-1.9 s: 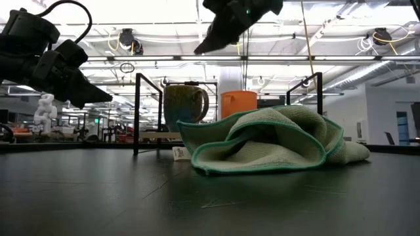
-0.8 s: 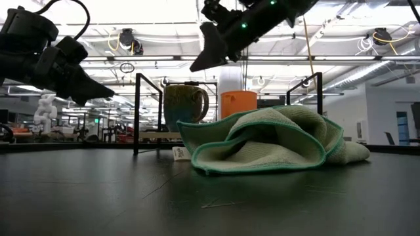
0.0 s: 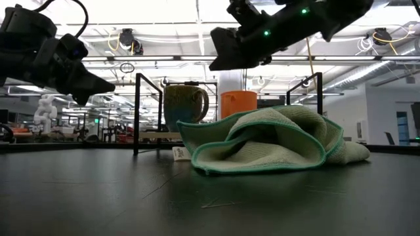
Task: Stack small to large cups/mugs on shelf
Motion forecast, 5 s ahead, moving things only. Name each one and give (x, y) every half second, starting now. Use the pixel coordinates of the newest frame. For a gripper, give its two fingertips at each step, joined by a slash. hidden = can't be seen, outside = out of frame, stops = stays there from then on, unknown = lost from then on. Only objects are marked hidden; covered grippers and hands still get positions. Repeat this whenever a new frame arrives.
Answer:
left gripper: (115, 88)/(114, 88) (115, 71)/(114, 71) (117, 72)/(116, 73) (127, 75)/(126, 76) (142, 69)/(145, 69) (157, 62)/(164, 63) (169, 58)/(179, 59) (172, 69)/(179, 69) (171, 88)/(179, 85) (172, 98)/(177, 96) (171, 95)/(174, 93)
right gripper: (211, 70)/(209, 68) (220, 49)/(219, 47) (279, 10)/(278, 8) (308, 36)/(308, 34) (309, 40)/(308, 38) (309, 43)/(308, 41) (309, 46)/(308, 44) stops

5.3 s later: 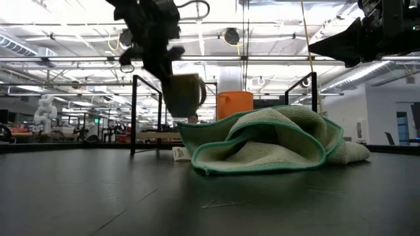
green and blue glazed mug: (183, 96) (182, 77) (182, 88) (181, 99) (181, 108) (184, 108) stops
left gripper: (169, 87)/(173, 85) (164, 68)/(168, 65) (165, 76)/(169, 74) (165, 85)/(171, 84) (168, 89)/(174, 88) (175, 76)/(182, 75) (197, 59)/(201, 58) (220, 52)/(222, 50) (219, 70)/(221, 68) (216, 82)/(218, 80) (214, 85)/(215, 83)

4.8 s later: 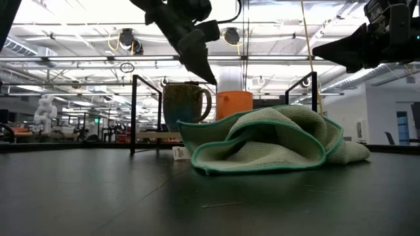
left gripper: (215, 85)/(217, 83) (212, 86)/(214, 84) (210, 88)/(212, 86) (207, 90)/(209, 88) (201, 93)/(203, 91) (193, 99)/(195, 97) (198, 85)/(200, 83) (203, 70)/(205, 68) (198, 69)/(200, 66) (210, 75)/(212, 72) (215, 83)/(217, 81)

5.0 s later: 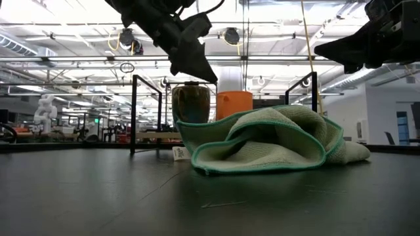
left gripper: (215, 83)/(217, 81) (215, 97)/(215, 94) (213, 99)/(214, 96) (213, 102)/(213, 99) (216, 104)/(215, 101) (221, 97)/(220, 94) (220, 70)/(222, 68) (198, 64)/(201, 62) (186, 69)/(191, 67) (180, 75)/(187, 73) (178, 83)/(188, 82)

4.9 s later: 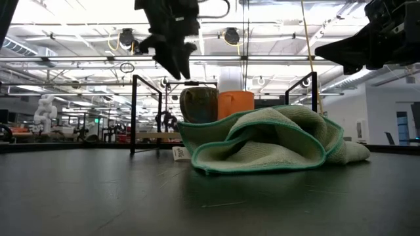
green and blue glazed mug: (199, 109) (199, 109) (195, 110) (192, 111) (190, 102) (181, 102) stops
left gripper: (178, 79)/(188, 79) (178, 96)/(188, 94) (179, 98)/(186, 96) (180, 101)/(184, 99) (176, 92)/(179, 90) (167, 89)/(171, 87) stops

